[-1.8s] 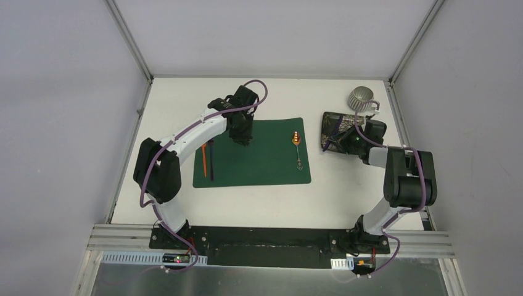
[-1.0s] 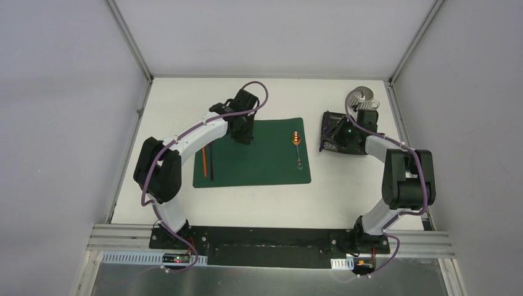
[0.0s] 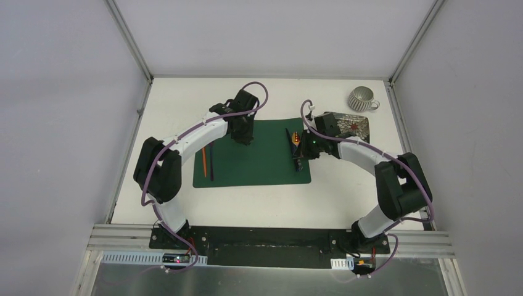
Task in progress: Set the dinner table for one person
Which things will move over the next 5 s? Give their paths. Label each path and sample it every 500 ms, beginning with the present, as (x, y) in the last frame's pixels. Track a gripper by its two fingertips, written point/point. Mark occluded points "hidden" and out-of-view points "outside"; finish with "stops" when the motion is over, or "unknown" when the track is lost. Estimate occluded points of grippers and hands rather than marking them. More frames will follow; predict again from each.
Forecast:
blue knife: (292, 150) (291, 152) (283, 157) stops
left gripper: (245, 144)/(250, 144) (244, 145)/(248, 145) (243, 146)/(248, 146) (243, 146)/(248, 146) (243, 146)/(248, 146) (243, 146)/(248, 146) (243, 145)/(248, 145) (243, 145)/(248, 145) (243, 145)/(247, 145) (244, 143)/(249, 143) (265, 127)/(270, 126)
right gripper: (293, 155)/(296, 159) (290, 159)/(293, 162) (282, 163)/(285, 167) (283, 164)/(286, 167) (283, 164)/(286, 167) (283, 164)/(286, 167) (283, 163)/(288, 167) (303, 142)/(308, 148) (342, 142)/(346, 147) (358, 153)/(361, 158) (358, 157)/(361, 163)

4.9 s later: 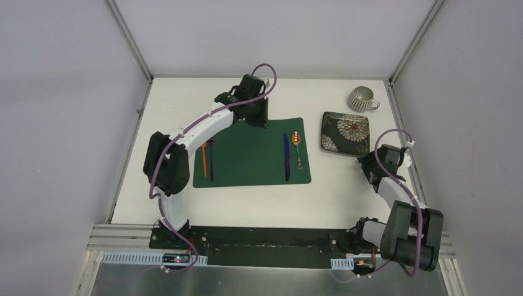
black floral square plate: (345, 133) (345, 133) (345, 133) (345, 133) (345, 133) (342, 134) (339, 135) (337, 134) (335, 130) (330, 129) (324, 126)
left gripper: (261, 127)/(266, 127) (292, 125)/(297, 124) (313, 115)/(318, 115) (308, 121)/(321, 119) (308, 120)/(322, 119) (310, 122)/(323, 120) (311, 123)/(324, 121) (312, 123)/(324, 121) (313, 126)/(325, 124) (310, 127)/(315, 125) (303, 125)/(308, 122)
right gripper: (358, 158)/(361, 163) (355, 154)/(359, 162) (359, 147)/(364, 155) (360, 147)/(364, 155) (360, 147)/(363, 155) (357, 147)/(361, 154) (355, 147)/(358, 154) (353, 147)/(357, 153) (348, 146)/(350, 152) (343, 146)/(345, 152) (337, 143)/(340, 149)

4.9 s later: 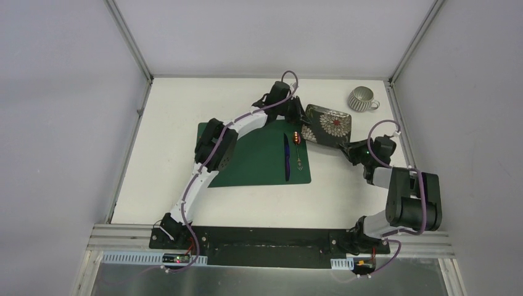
blue knife: (287, 157) (287, 157) (287, 157) (287, 157) (287, 157) (287, 157) (287, 157) (287, 157) (282, 157) (278, 156) (276, 157)
black floral square plate: (326, 127) (312, 124) (293, 121) (275, 130) (265, 138) (260, 140) (257, 141) (254, 141) (248, 144) (242, 148) (237, 152)
green placemat: (252, 152) (252, 152) (252, 152) (252, 152) (252, 152) (252, 152) (252, 152) (252, 152) (247, 154) (243, 157) (240, 161)
orange fork: hidden (204, 156) (204, 156) (204, 156) (204, 156) (204, 156) (204, 156) (204, 156) (201, 161) (197, 168) (194, 176)
purple fork: hidden (211, 156) (211, 156) (211, 156) (211, 156) (211, 156) (211, 156) (211, 156) (207, 161) (204, 168) (202, 175)
copper spoon: (297, 150) (297, 150) (297, 150) (297, 150) (297, 150) (297, 150) (297, 150) (297, 150) (293, 149) (289, 148) (285, 148)
left gripper: (305, 125)/(310, 123) (290, 123)/(295, 121) (272, 122)/(277, 119) (254, 133)/(258, 129) (244, 143)/(248, 139) (240, 143)/(244, 140) (234, 144)/(240, 140) (232, 145)/(238, 141) (227, 150)/(237, 145) (221, 155)/(237, 150) (213, 159)/(236, 152)
right gripper: (339, 144)/(342, 150) (326, 141)/(328, 146) (309, 137)/(312, 142) (293, 141)/(295, 146) (284, 146)/(285, 152) (278, 148)/(280, 154) (273, 152)/(275, 158) (270, 152)/(271, 158) (264, 154)/(266, 160) (259, 158)/(261, 163) (255, 161)/(258, 167)

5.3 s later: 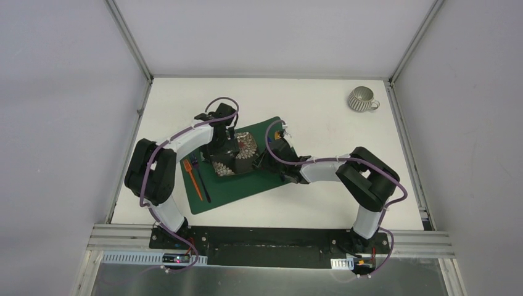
black floral square plate: (235, 154) (243, 155) (237, 159) (226, 166) stops
left gripper: (210, 161)/(235, 155) (216, 164)/(244, 161) (219, 162)/(245, 157) (222, 158)/(248, 152) (227, 153)/(251, 149) (234, 147)/(253, 144) (240, 142)/(256, 140) (246, 137)/(259, 135) (253, 131)/(262, 131) (257, 127)/(263, 127) (252, 132)/(257, 132)
right gripper: (253, 162)/(257, 168) (265, 158)/(268, 164) (259, 162)/(262, 167) (249, 172)/(252, 179) (256, 174)/(260, 180) (263, 173)/(267, 179) (271, 173)/(274, 178) (278, 172)/(282, 177) (285, 171)/(289, 176) (291, 171)/(295, 175) (291, 171)/(295, 175)

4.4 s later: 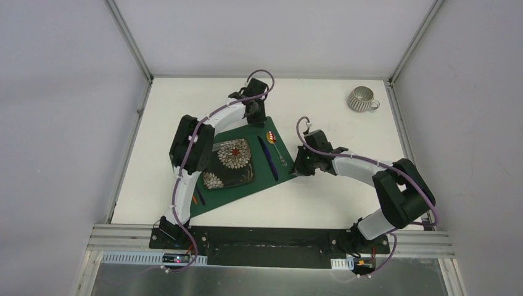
left gripper: (258, 127)/(264, 127) (252, 131)/(258, 131) (246, 136)/(252, 136) (240, 141)/(246, 140) (235, 145)/(241, 144) (229, 150)/(235, 149) (223, 155)/(229, 153) (217, 159)/(223, 158) (211, 164)/(217, 162) (205, 169)/(211, 166) (199, 173)/(205, 171)

